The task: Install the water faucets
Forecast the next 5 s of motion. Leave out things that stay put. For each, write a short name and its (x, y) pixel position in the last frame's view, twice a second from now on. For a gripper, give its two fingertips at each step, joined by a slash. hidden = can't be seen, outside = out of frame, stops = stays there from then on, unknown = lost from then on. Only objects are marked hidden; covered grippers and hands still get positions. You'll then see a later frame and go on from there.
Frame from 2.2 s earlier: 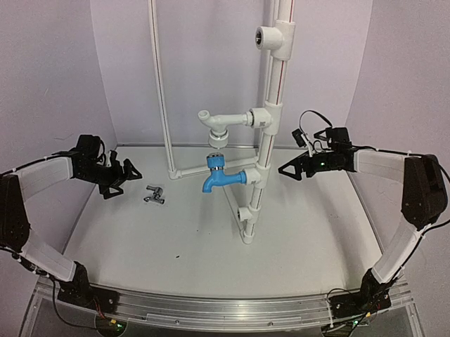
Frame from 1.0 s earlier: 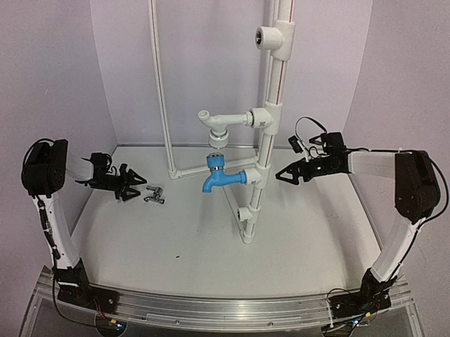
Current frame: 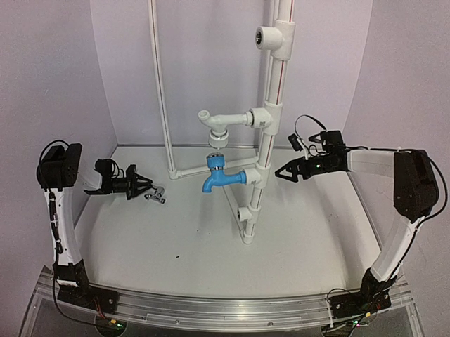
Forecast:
chrome faucet: (156, 194) (160, 196) (161, 197) (169, 187) (189, 159) (204, 159) (216, 159) (218, 159) (219, 158) (221, 157) (224, 165)
left gripper: (153, 181)/(153, 187) (157, 183)/(157, 187) (159, 185)/(159, 187) (165, 175)/(165, 177) (181, 147)/(181, 150) (196, 148)/(196, 151) (208, 149)/(208, 152) (210, 149)/(210, 151) (212, 147)/(212, 151) (214, 146)/(214, 150) (214, 153)/(215, 162)
right gripper: (275, 172)/(275, 175) (275, 171)/(275, 174) (274, 170)/(274, 173) (266, 169)/(266, 172) (246, 166)/(247, 168) (235, 168)/(236, 171) (226, 167)/(227, 170) (224, 159)/(226, 163) (224, 161)/(226, 165) (225, 163)/(226, 166) (228, 170)/(229, 173)

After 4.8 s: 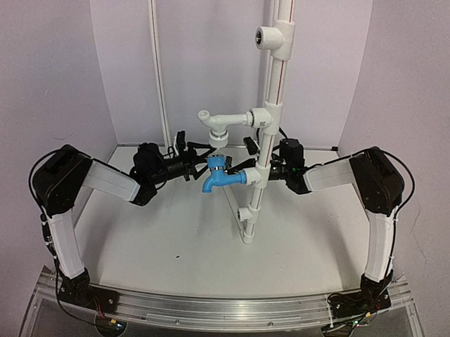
chrome faucet: (224, 165) (224, 165) (222, 167) (221, 170) (221, 172) (221, 174) (221, 174) (222, 177) (220, 180) (214, 188) (221, 205)
left gripper: (214, 146)/(216, 154) (214, 166)/(214, 178) (215, 170)/(215, 179) (215, 174)/(215, 180) (216, 174)/(216, 181) (220, 176)/(223, 188) (224, 176)/(225, 187) (225, 179)/(225, 184) (222, 182)/(223, 187) (216, 188)/(217, 195) (224, 205)/(225, 212)
right gripper: (228, 170)/(229, 173) (229, 170)/(230, 173) (226, 171)/(227, 174) (226, 166)/(227, 169) (225, 162)/(226, 166) (224, 163)/(225, 166) (224, 163)/(225, 166) (223, 163)/(225, 171) (229, 161)/(232, 169) (243, 158)/(245, 165) (270, 174)/(270, 183)

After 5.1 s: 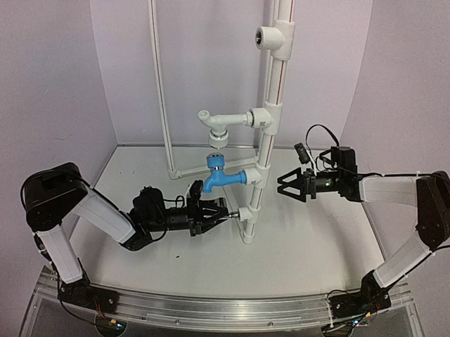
chrome faucet: (224, 210) (222, 216) (222, 216) (222, 216) (217, 206) (214, 197) (216, 207) (217, 207) (216, 202) stops
white pipe frame with blue and white faucets: (247, 123) (247, 123) (246, 122) (245, 121) (238, 117) stops
left gripper: (228, 210)/(229, 218) (228, 216)/(228, 223) (228, 216)/(228, 224) (228, 216)/(228, 224) (223, 207)/(224, 215) (219, 196)/(221, 204) (222, 207)/(222, 215) (222, 207)/(223, 216) (222, 202)/(223, 210) stops
right gripper: (278, 180)/(278, 190) (266, 202)/(269, 221) (258, 194)/(261, 209) (250, 186)/(253, 196) (245, 179)/(246, 188) (243, 177)/(244, 186) stops

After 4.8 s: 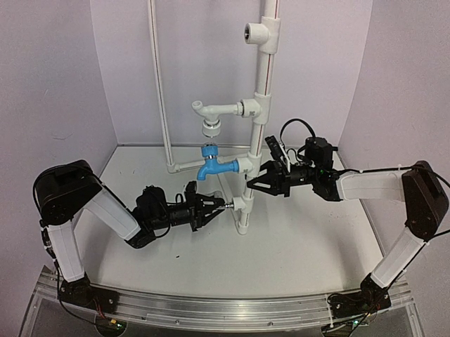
chrome faucet: (219, 201) (219, 200) (220, 200) (222, 199) (224, 197) (226, 196) (229, 196) (228, 198) (223, 200) stops
white pipe frame with blue and white faucets: (238, 114) (238, 114) (239, 114) (241, 114) (244, 113) (246, 113) (248, 112) (247, 112) (242, 114) stops
left gripper: (224, 201)/(225, 209) (225, 200)/(226, 208) (227, 200)/(227, 207) (229, 199)/(229, 206) (231, 199)/(232, 204) (233, 200)/(235, 203) (235, 201)/(237, 204) (232, 202)/(236, 207) (217, 210)/(225, 221) (210, 211)/(221, 229) (212, 204)/(224, 228)
right gripper: (245, 176)/(247, 185) (245, 176)/(247, 185) (246, 176)/(248, 184) (248, 175)/(250, 183) (250, 174)/(252, 182) (252, 173)/(253, 181) (254, 171)/(255, 179) (253, 172)/(254, 180) (248, 175)/(250, 182) stops

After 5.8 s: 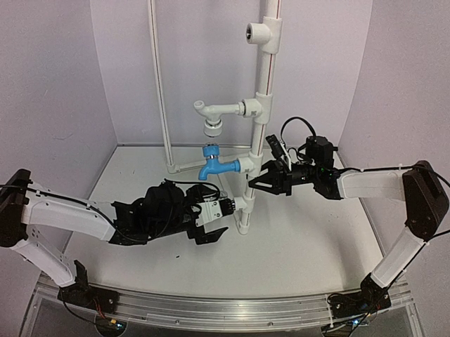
chrome faucet: (221, 201) (221, 202) (221, 204) (220, 207) (219, 209) (219, 211) (219, 211) (219, 210) (219, 208) (218, 205) (218, 201)
left gripper: (215, 194)/(229, 227) (218, 193)/(231, 227) (221, 195)/(233, 228) (220, 205)/(231, 235) (219, 216)/(229, 239) (223, 225)/(228, 232) (231, 232)/(232, 235) (229, 224)/(231, 227) (225, 215)/(227, 218) (221, 211)/(222, 213) (218, 204)/(219, 207)

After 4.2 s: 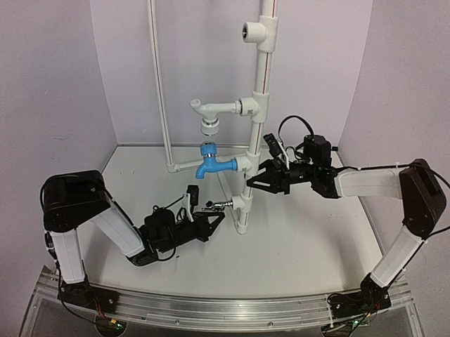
left gripper: (224, 213)/(225, 216) (218, 209)/(220, 211) (219, 199)/(219, 203) (219, 198)/(220, 201) (220, 198)/(220, 201) (219, 197)/(219, 200) (219, 182)/(220, 186) (199, 180)/(209, 190) (214, 178)/(217, 183) (219, 180)/(222, 185) (219, 181)/(221, 185)

